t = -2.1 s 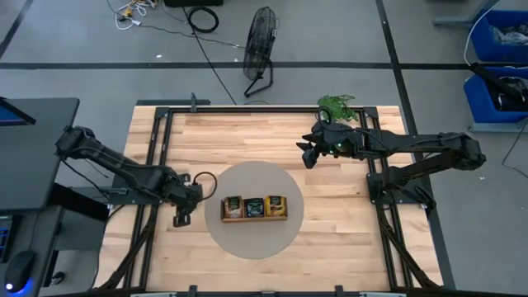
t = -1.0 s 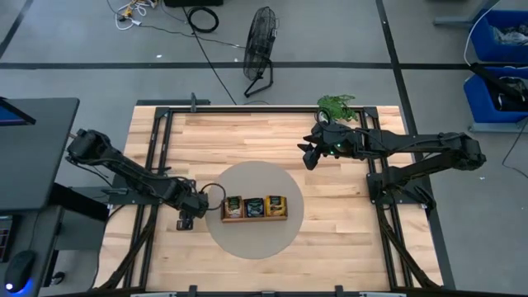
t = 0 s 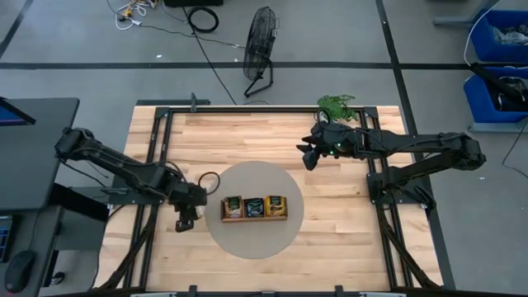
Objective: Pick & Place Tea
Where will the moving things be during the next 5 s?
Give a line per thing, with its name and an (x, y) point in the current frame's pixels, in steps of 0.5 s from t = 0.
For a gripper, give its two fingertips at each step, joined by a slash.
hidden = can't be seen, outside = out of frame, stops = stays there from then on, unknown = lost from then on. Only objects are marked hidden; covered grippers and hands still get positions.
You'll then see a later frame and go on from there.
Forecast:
green and beige tea packet: (196, 209) (210, 201) (224, 194) (237, 189) (246, 189) (255, 188) (258, 188) (264, 182) (267, 172) (266, 167) (263, 170)
robot's left gripper: (197, 219)/(197, 219) (207, 214)/(207, 214) (221, 195)/(221, 195) (240, 190)/(240, 190) (251, 187)/(251, 187) (253, 185)/(253, 185) (256, 177)/(255, 179) (252, 174)/(251, 177) (255, 169)/(254, 173) (258, 165)/(258, 167) (256, 167)/(256, 167)
robot's right gripper: (297, 146)/(303, 140) (282, 160)/(284, 150) (269, 175)/(268, 164) (266, 181)/(264, 170) (263, 188)/(261, 177) (263, 191)/(261, 185) (263, 187)/(263, 187) (272, 181)/(272, 181) (272, 174)/(272, 174) (271, 168)/(271, 168) (272, 170)/(272, 167)

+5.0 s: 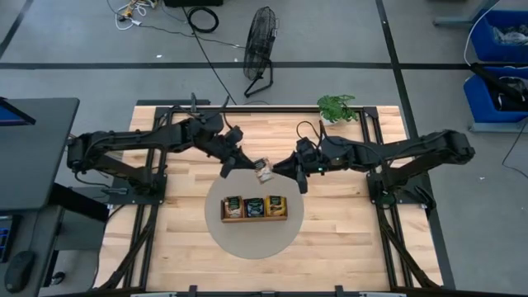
green and beige tea packet: (263, 170) (238, 183) (232, 203) (233, 207) stops
robot's left gripper: (256, 167)/(256, 167) (231, 179)/(231, 179) (226, 198)/(226, 198) (228, 206)/(228, 206) (231, 205)/(231, 206) (230, 204)/(231, 205) (232, 204)/(234, 213) (237, 190)/(237, 191) (226, 180)/(226, 180) (211, 169)/(211, 169) (205, 170)/(205, 170)
robot's right gripper: (272, 170)/(272, 167) (285, 161)/(287, 154) (288, 155)/(291, 148) (289, 155)/(292, 148) (289, 155)/(292, 148) (291, 159)/(295, 152) (292, 159)/(295, 154) (291, 156)/(291, 156) (302, 161)/(302, 161) (315, 167)/(315, 167) (322, 168)/(322, 168)

